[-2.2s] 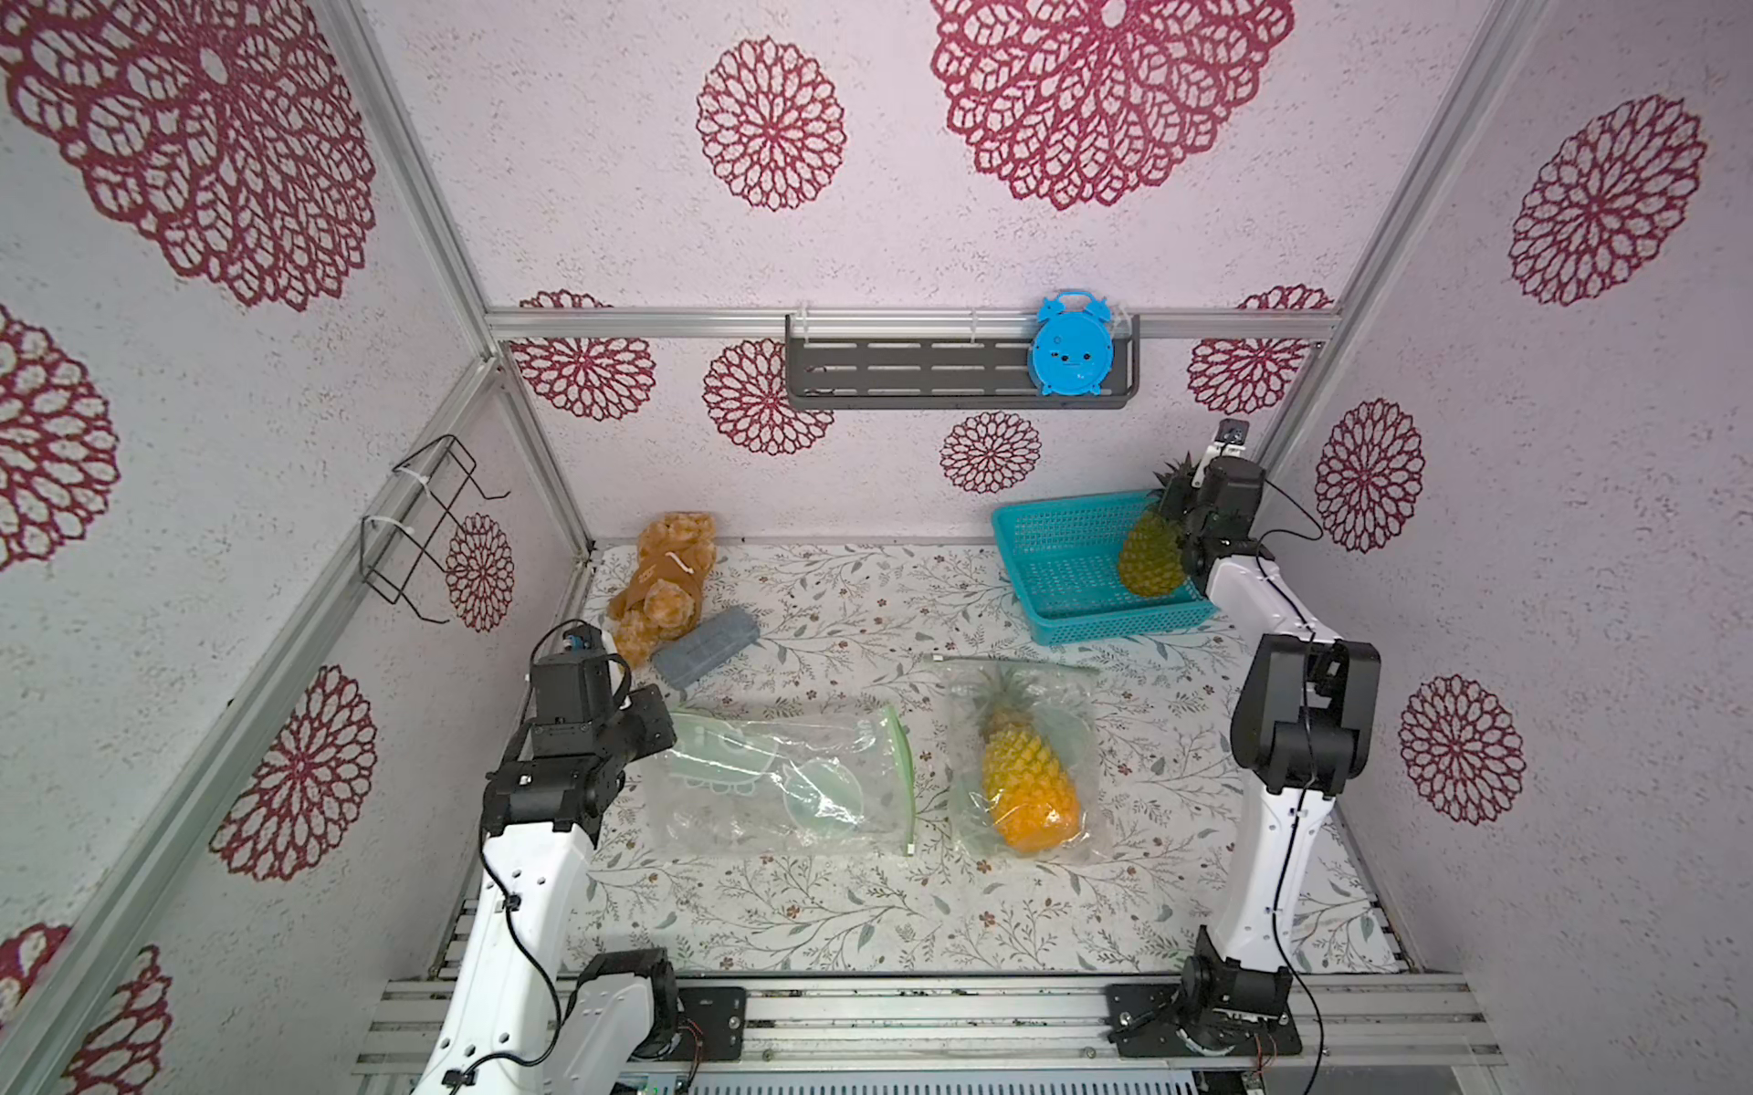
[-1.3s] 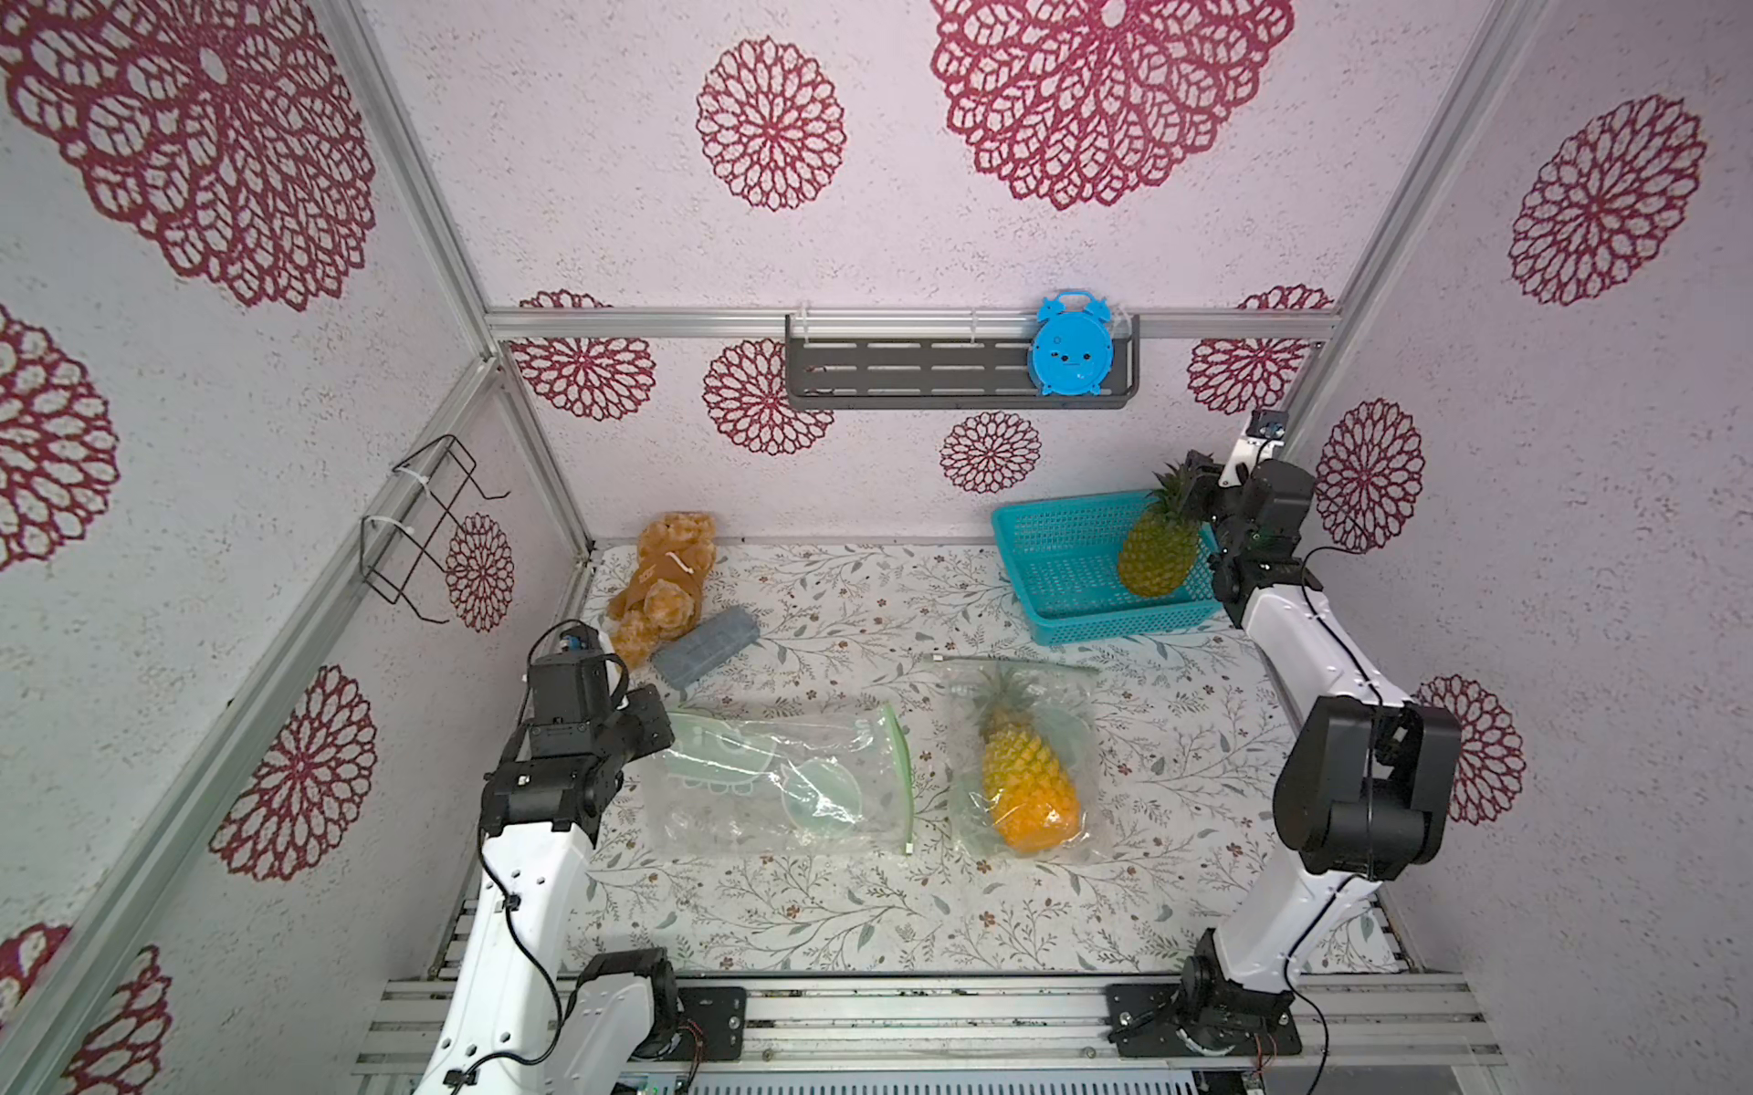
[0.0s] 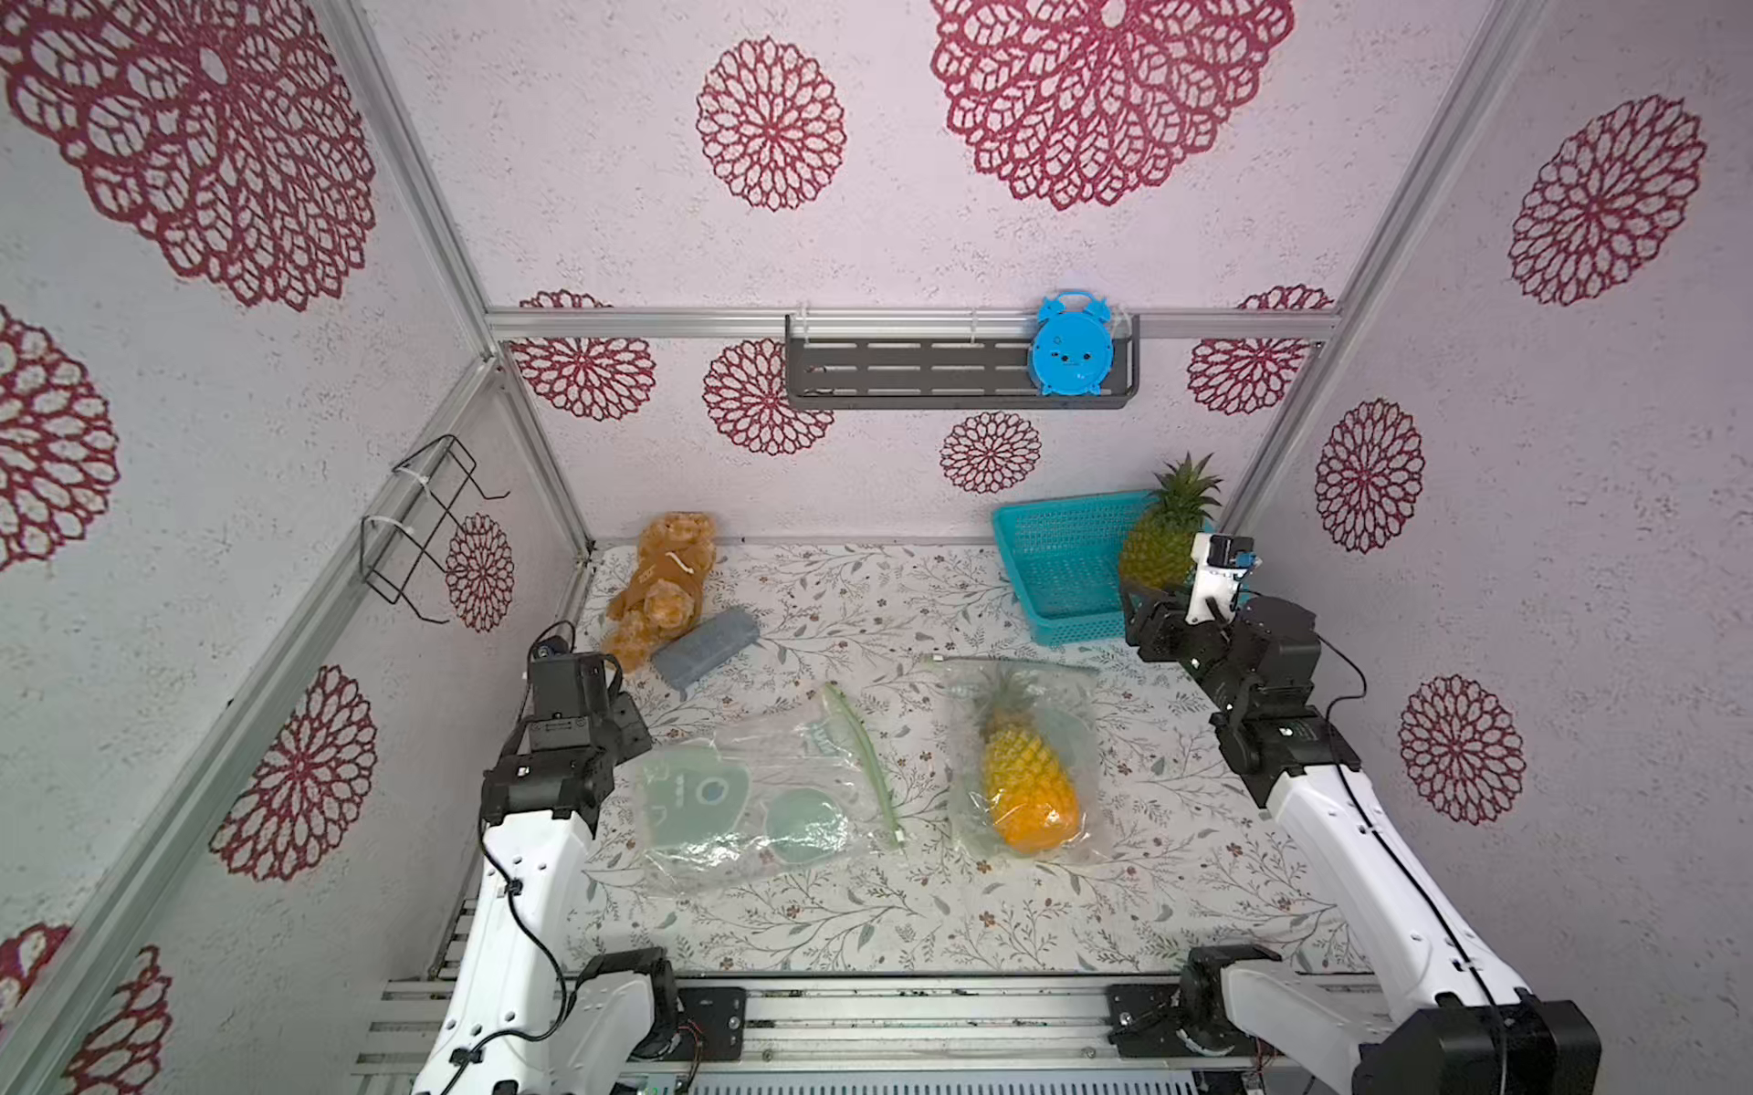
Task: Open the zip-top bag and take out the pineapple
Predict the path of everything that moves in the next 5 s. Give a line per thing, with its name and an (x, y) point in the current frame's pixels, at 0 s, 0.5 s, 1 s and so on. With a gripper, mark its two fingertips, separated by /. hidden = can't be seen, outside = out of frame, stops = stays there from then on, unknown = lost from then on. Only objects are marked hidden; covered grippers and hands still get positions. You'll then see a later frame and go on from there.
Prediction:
yellow pineapple: (1024, 769) (1024, 769) (1024, 769) (1024, 769) (1024, 769) (1024, 770) (1022, 772) (1024, 754) (991, 725) (942, 685) (952, 702)
clear zip-top bag: (1024, 758) (1024, 758) (1024, 758) (1024, 758) (1024, 758) (1024, 758) (1024, 756) (1018, 738) (984, 709) (941, 671) (953, 677)
robot's left gripper: (587, 734)/(624, 716) (640, 696)/(678, 676) (765, 692)/(800, 677) (855, 665)/(892, 652) (920, 672)/(956, 661) (942, 686)/(965, 676) (952, 680)/(953, 680) (948, 635)/(949, 635) (952, 607)/(953, 607) (968, 580)/(969, 580) (963, 638)/(965, 639)
robot's right gripper: (1121, 585)/(1161, 586) (1091, 640)/(1130, 641) (1025, 694)/(1060, 692) (1015, 733)/(1048, 730) (1012, 736)/(1044, 733) (1012, 736)/(1045, 733) (1015, 732)/(1051, 728) (1048, 687)/(1094, 684) (1088, 656)/(1136, 652) (1086, 642)/(1131, 633) (1056, 645)/(1090, 620)

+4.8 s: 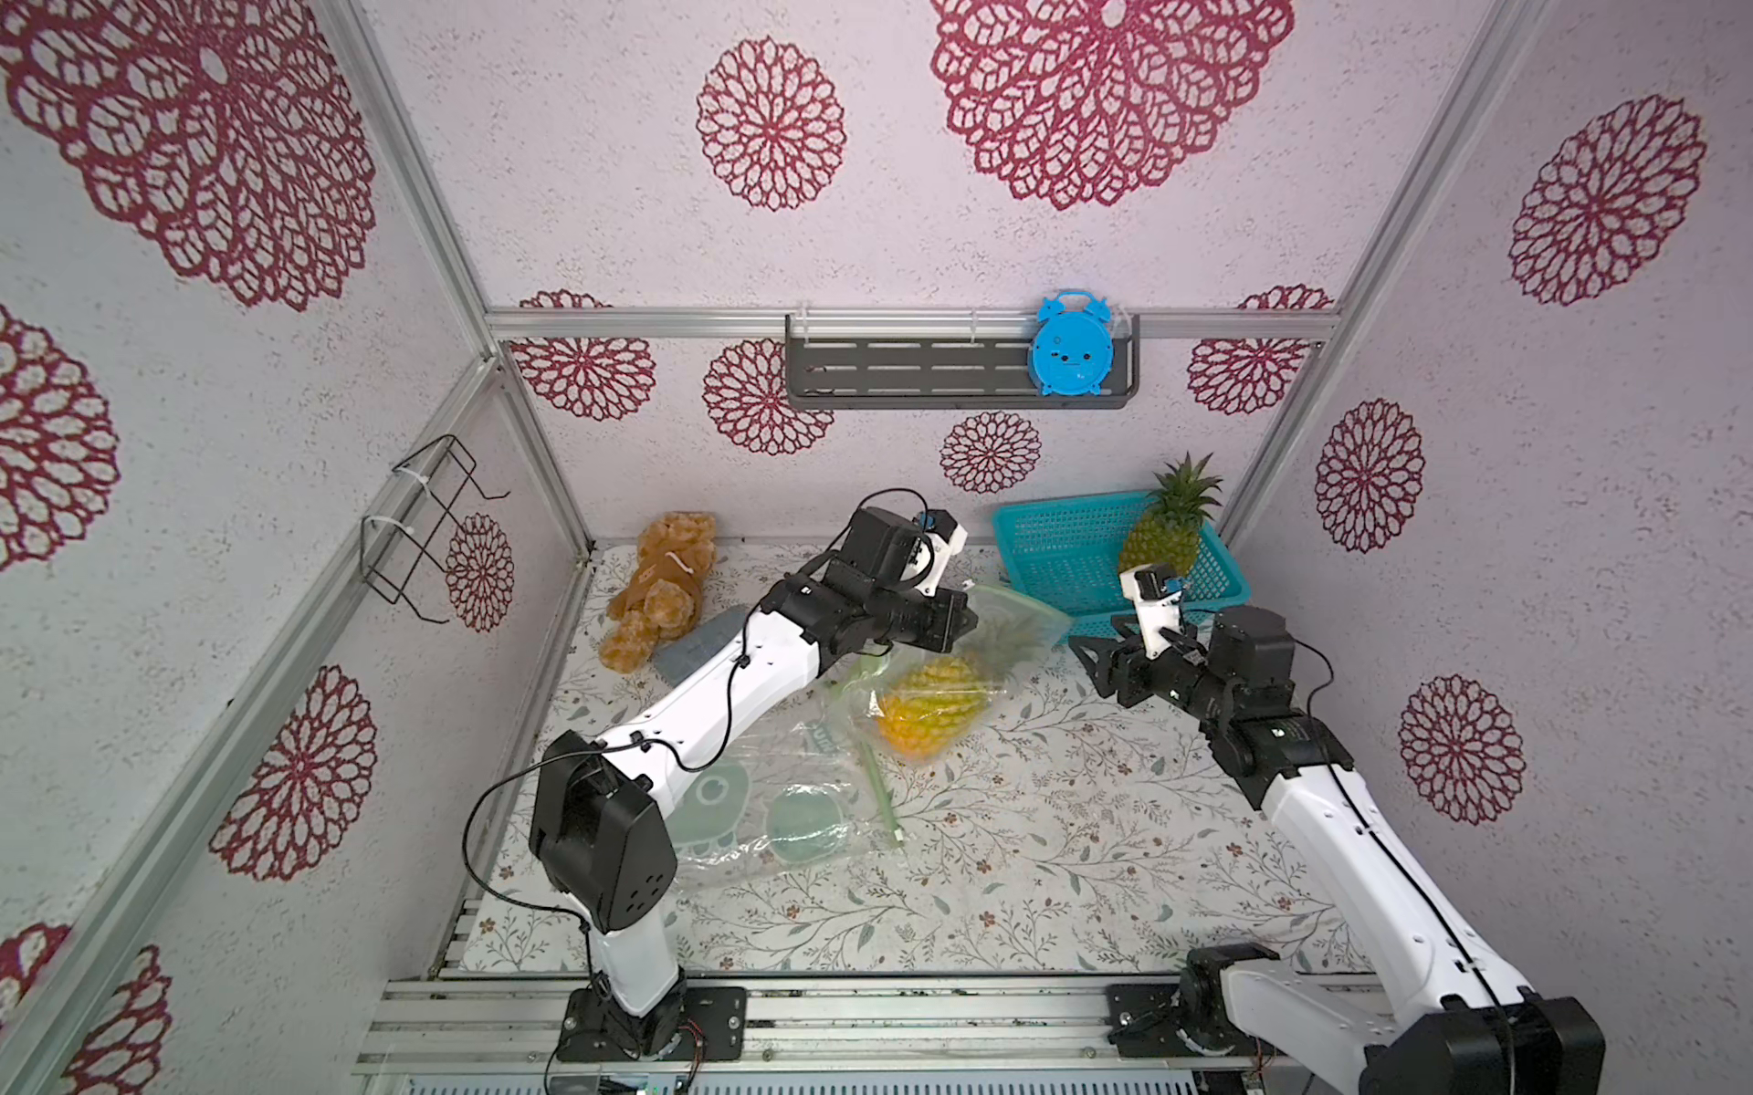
yellow pineapple: (950, 695) (953, 712) (950, 714) (974, 705) (1016, 714) stops
clear zip-top bag: (953, 671) (953, 687) (953, 690) (971, 682) (1000, 687) stops
robot's left gripper: (975, 622)/(976, 622) (959, 634)/(961, 634) (957, 638)/(958, 638) (956, 636)/(957, 636) (964, 648)/(965, 648) (927, 645)/(947, 650) (925, 629)/(945, 632) stops
robot's right gripper: (1071, 641)/(1111, 622) (1040, 665)/(1064, 637) (1036, 681)/(1059, 657) (1055, 656)/(1056, 654) (1066, 635)/(1068, 633) (1057, 635)/(1058, 634) (1055, 633)/(1057, 632) (1045, 635)/(1058, 622) (976, 620)/(993, 590) (938, 631)/(947, 599) (929, 619)/(933, 600)

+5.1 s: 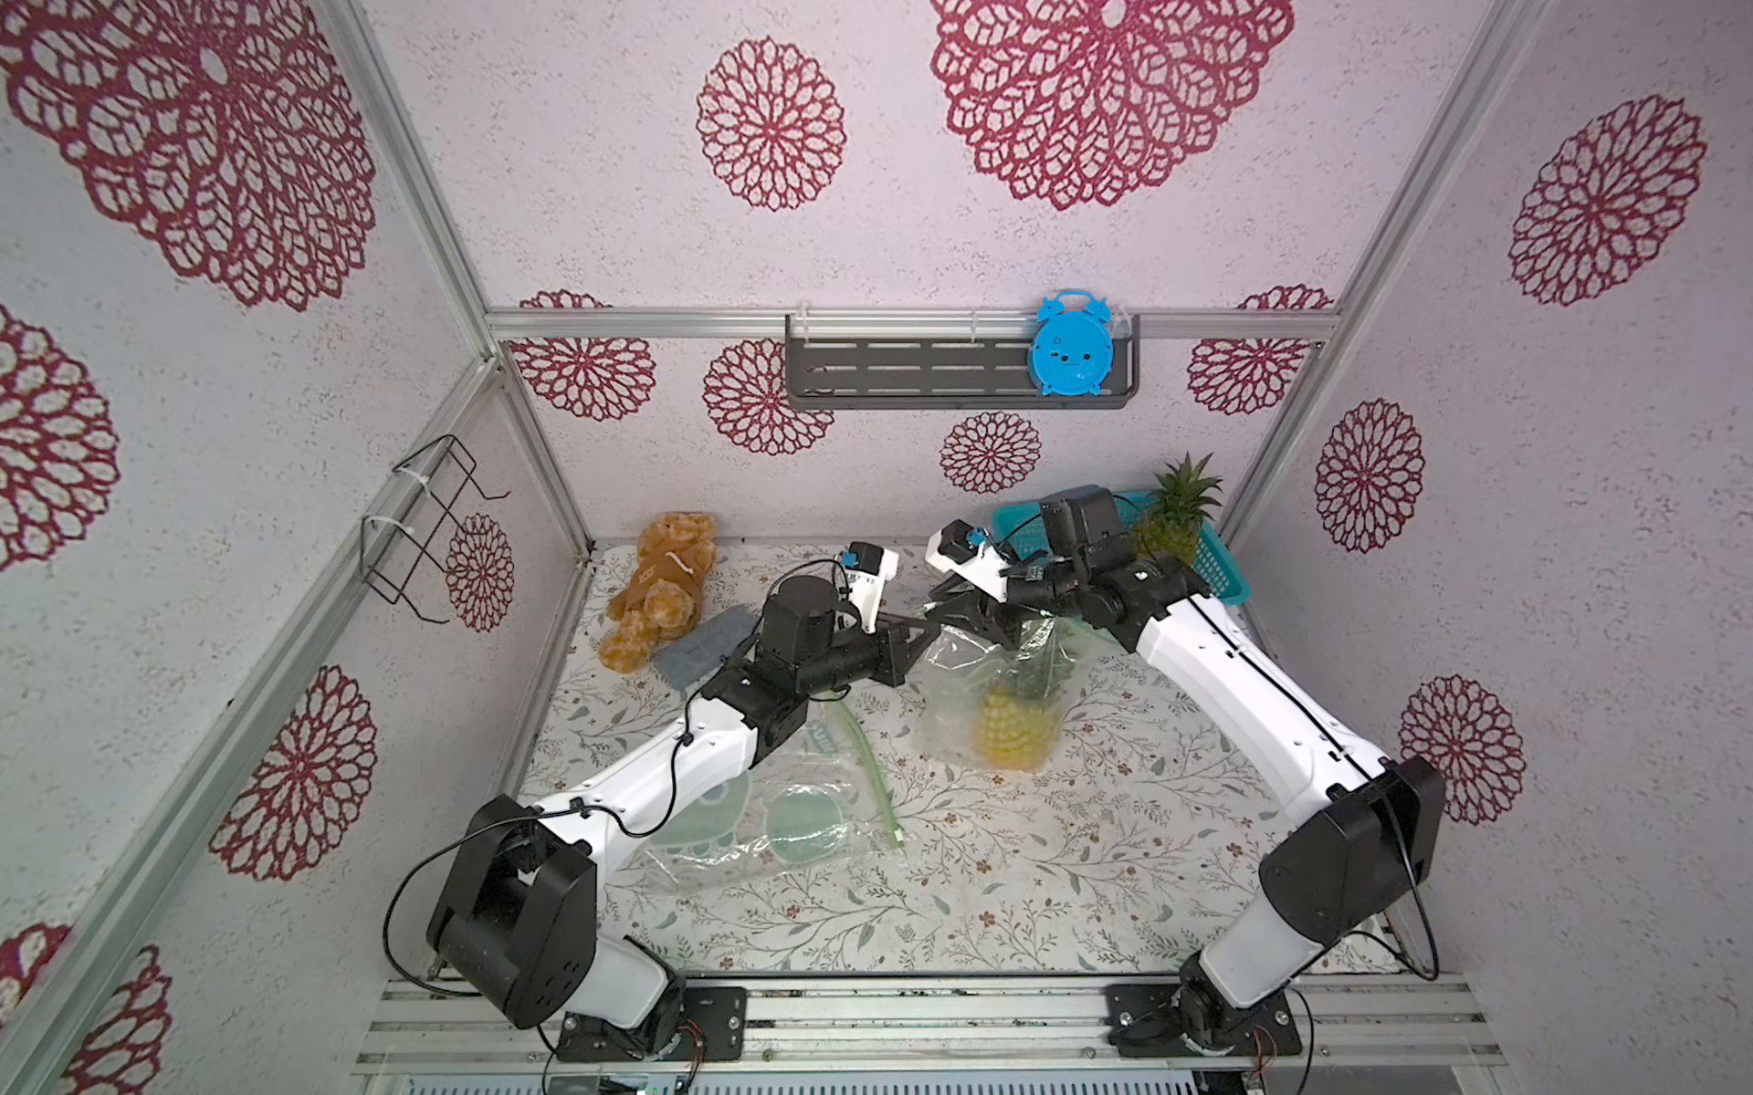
robot's left gripper: (938, 629)/(939, 630) (939, 630)/(940, 630) (932, 627)/(933, 628) (932, 630)/(933, 630) (908, 612)/(921, 615) (919, 602)/(933, 607) (934, 600)/(942, 603) (943, 602)/(944, 602) (930, 600)/(931, 601) (916, 602)/(917, 602) (909, 603)/(910, 603)
robot's right gripper: (927, 618)/(931, 599) (928, 615)/(929, 610) (935, 615)/(937, 610) (944, 618)/(945, 613) (961, 603)/(962, 599) (956, 606)/(957, 602) (951, 612)/(952, 608) (952, 612)/(953, 608) (952, 612)/(954, 607) (972, 613)/(973, 608) (1010, 615)/(1012, 611)

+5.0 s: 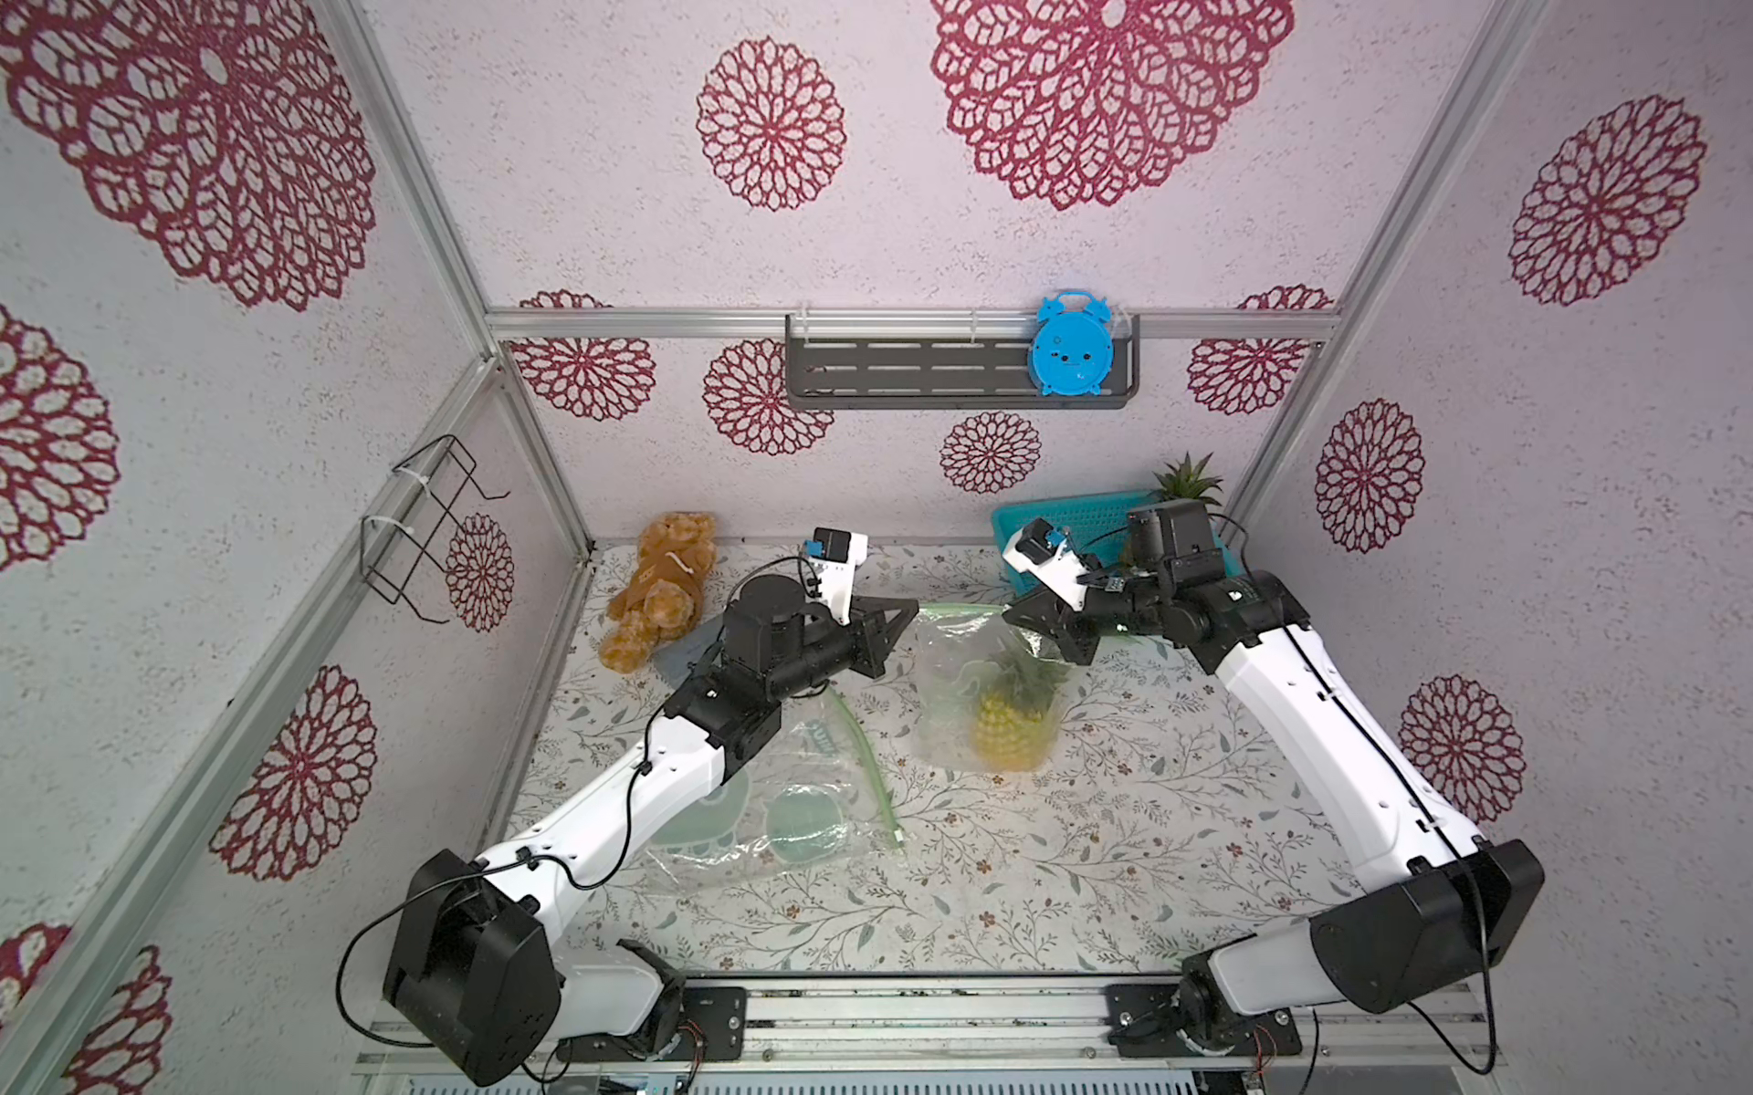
robot's left gripper: (909, 603)/(910, 603) (897, 605)/(897, 606) (894, 606)/(895, 606) (894, 606)/(895, 606) (899, 600)/(899, 600) (936, 598)/(937, 599) (950, 619)/(951, 620) stops
robot's right gripper: (1010, 615)/(1012, 611) (1048, 619)/(1051, 615) (1078, 624)/(1081, 620) (1106, 625)/(1109, 622) (1104, 631)/(1107, 627) (1100, 640)/(1102, 637) (1112, 671)/(1116, 668) (1105, 650)/(1122, 636) (1053, 622)/(1064, 610) (1049, 648)/(1061, 637) (1038, 663)/(1064, 642)

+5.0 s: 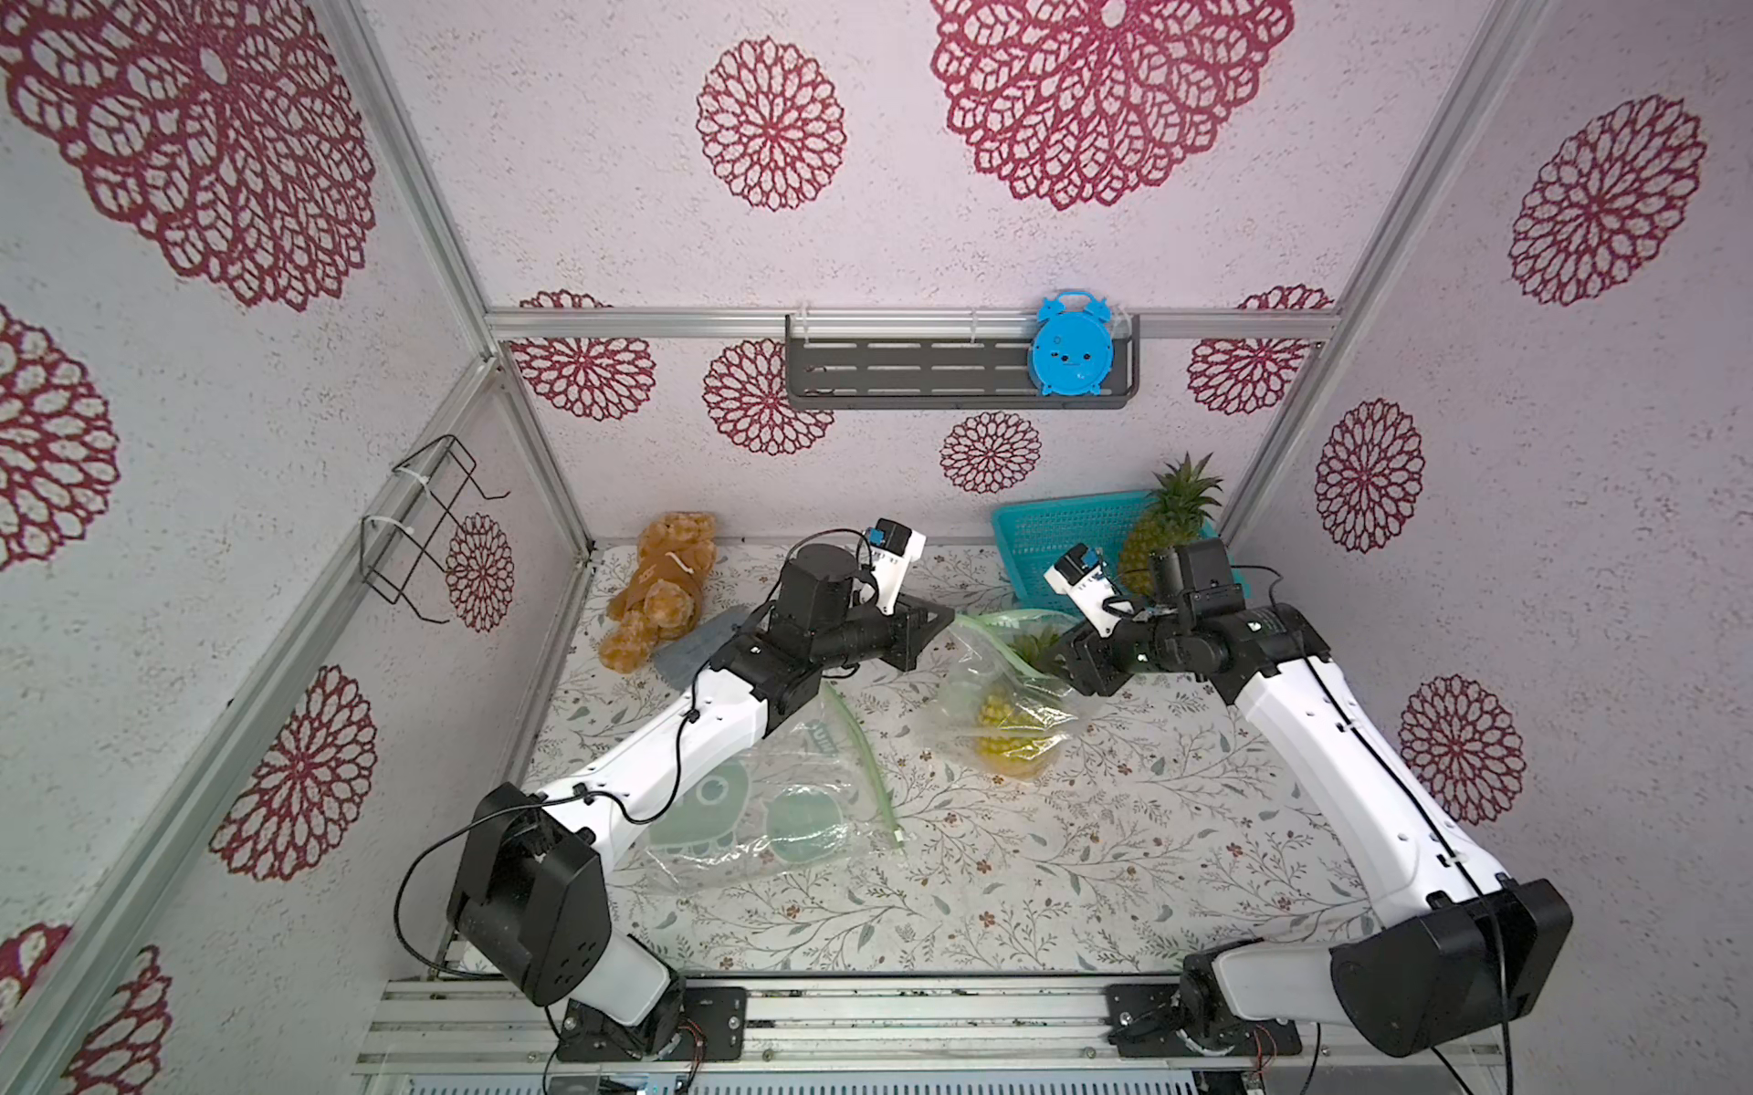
yellow pineapple: (1019, 712) (1019, 712) (1019, 712) (1011, 676) (972, 608) (923, 578) (913, 582) (909, 580) (902, 582) (906, 591) (918, 605)
clear zip-top bag: (1008, 690) (1005, 690) (1003, 682) (1000, 662) (961, 597) (923, 567) (916, 571) (912, 569) (900, 573) (892, 591) (885, 619)
robot's left gripper: (952, 615)/(953, 616) (952, 615)/(953, 615) (947, 611)/(950, 612) (853, 582)/(886, 583) (778, 608)/(814, 589) (794, 611)/(829, 578) (791, 627)/(824, 588) (769, 624)/(795, 579) (798, 597)/(803, 584) (799, 598)/(799, 597) (787, 627)/(788, 626)
robot's right gripper: (1038, 663)/(1064, 642) (1018, 668)/(1043, 648) (1029, 658)/(1034, 655) (1034, 634)/(1040, 630) (1013, 563)/(1019, 560) (970, 528)/(975, 524) (959, 528)/(964, 524) (954, 521)/(958, 517) (940, 518)/(945, 514) (943, 528)/(947, 524) (959, 547)/(964, 543)

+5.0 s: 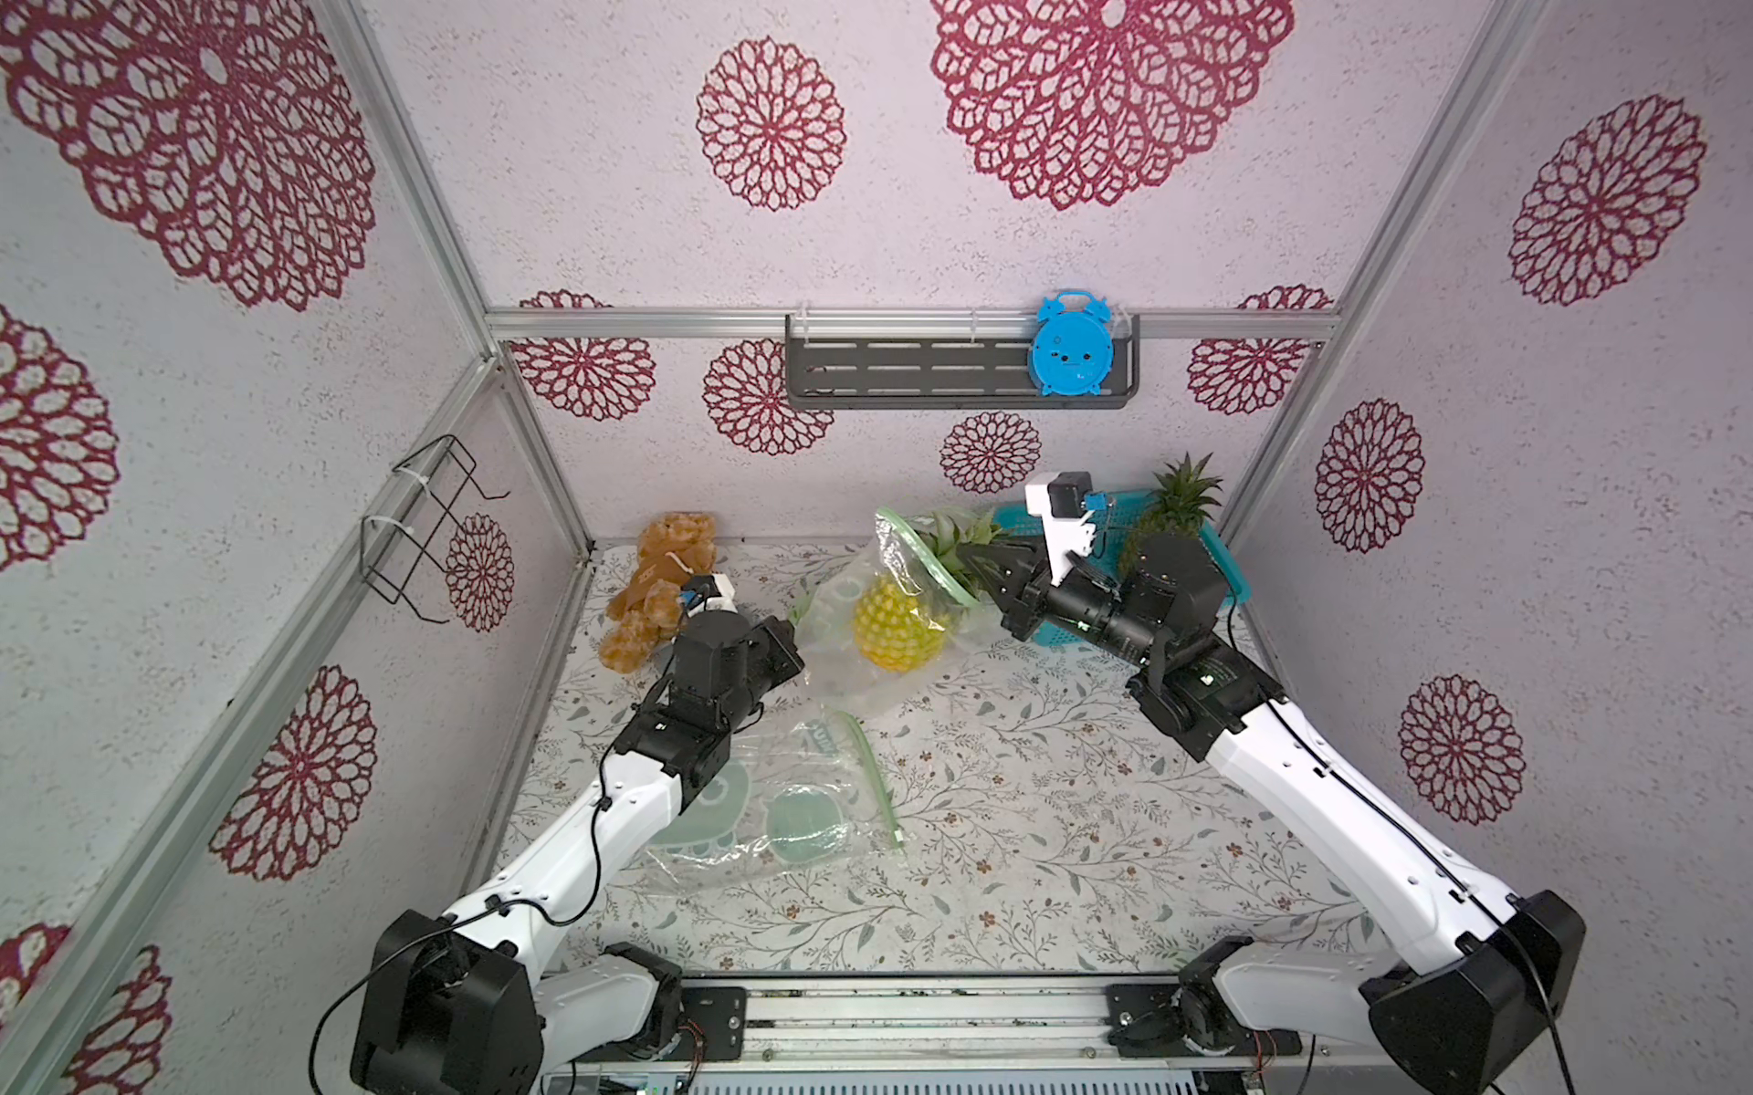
yellow pineapple: (918, 605) (928, 596) (939, 589) (952, 592) (968, 596) (974, 592) (980, 584) (974, 589) (961, 588) (974, 586) (981, 589)
clear zip-top bag: (885, 619) (888, 632) (891, 644) (894, 647) (895, 648) (889, 647) (882, 654) (883, 663) stops
robot's left gripper: (787, 627)/(788, 626) (788, 645)/(789, 645) (788, 656)/(790, 656) (790, 655)/(791, 655) (791, 653)/(793, 653) (778, 648)/(779, 647) (767, 654)/(768, 654) (780, 655)/(780, 655) (782, 662)/(783, 662) (777, 664)/(778, 663) (765, 666)/(766, 665)
robot's right gripper: (959, 547)/(964, 543) (975, 543)/(980, 538) (994, 539)/(999, 534) (1010, 542)/(1015, 537) (1022, 540)/(1028, 537) (1030, 539)/(1035, 536) (1046, 533)/(1051, 530) (1033, 534)/(1038, 530) (1013, 535)/(1017, 530) (1043, 534)/(1048, 530) (1046, 541)/(1051, 537)

